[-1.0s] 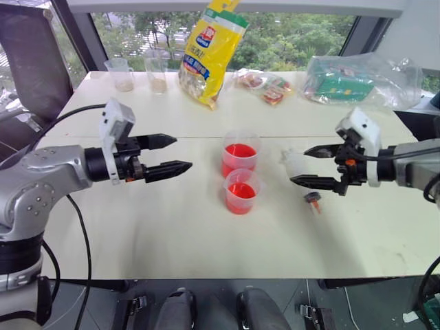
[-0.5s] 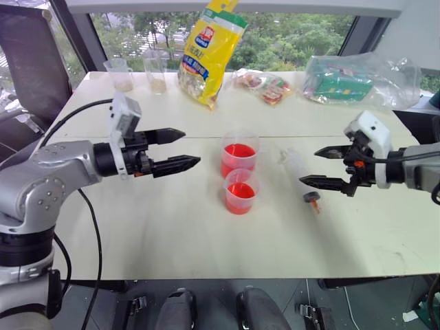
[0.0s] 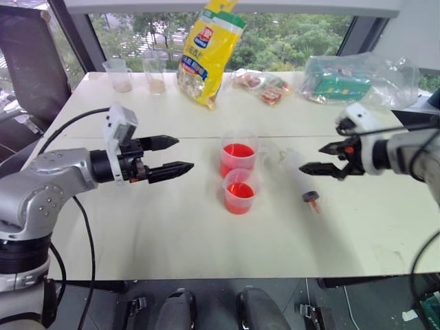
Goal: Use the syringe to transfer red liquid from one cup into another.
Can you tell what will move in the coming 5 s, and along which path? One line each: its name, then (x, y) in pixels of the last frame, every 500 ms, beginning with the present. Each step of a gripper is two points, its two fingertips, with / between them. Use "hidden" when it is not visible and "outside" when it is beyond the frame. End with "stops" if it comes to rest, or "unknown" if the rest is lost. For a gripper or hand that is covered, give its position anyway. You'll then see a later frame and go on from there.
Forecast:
clear plastic syringe: (302, 179) (302, 179) (305, 178) (291, 94) (267, 82) (251, 105) (235, 129) (235, 128) (236, 126) stops
left gripper: (179, 140)/(195, 165) (183, 139)/(199, 164) (175, 142)/(192, 166) (173, 115)/(191, 139) (187, 105)/(203, 128) (210, 102)/(225, 124) (233, 98)/(247, 120) (239, 97)/(246, 107) (243, 95)/(246, 97) (244, 90)/(248, 93) (239, 90)/(246, 99)
right gripper: (318, 151)/(299, 168) (305, 165)/(283, 174) (299, 166)/(289, 174) (286, 87)/(276, 94) (269, 72)/(253, 80) (254, 95)/(239, 105) (240, 118)/(225, 129) (240, 117)/(223, 126) (241, 116)/(223, 124) (242, 117)/(224, 125) (241, 119)/(223, 128)

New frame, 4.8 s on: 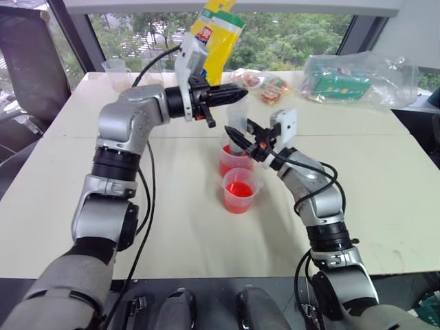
clear plastic syringe: (237, 124) (234, 125) (240, 127) (246, 129) (242, 139) (241, 144) (239, 145) (237, 146) (256, 149) (280, 153) (304, 156)
left gripper: (245, 89)/(248, 91) (230, 91)/(243, 110) (214, 90)/(228, 111) (198, 89)/(214, 113) (218, 83)/(234, 105) (240, 95)/(245, 103) (242, 102)/(245, 106) (241, 105)/(244, 109) (227, 112)/(234, 121) (211, 120)/(222, 136) (195, 128)/(209, 151)
right gripper: (243, 118)/(225, 126) (239, 120)/(221, 129) (244, 122)/(226, 133) (249, 124)/(231, 137) (245, 132)/(228, 145) (243, 137)/(227, 150) (241, 136)/(224, 150) (239, 135)/(222, 150) (257, 138)/(241, 150) (279, 141)/(265, 150) (300, 144)/(289, 151)

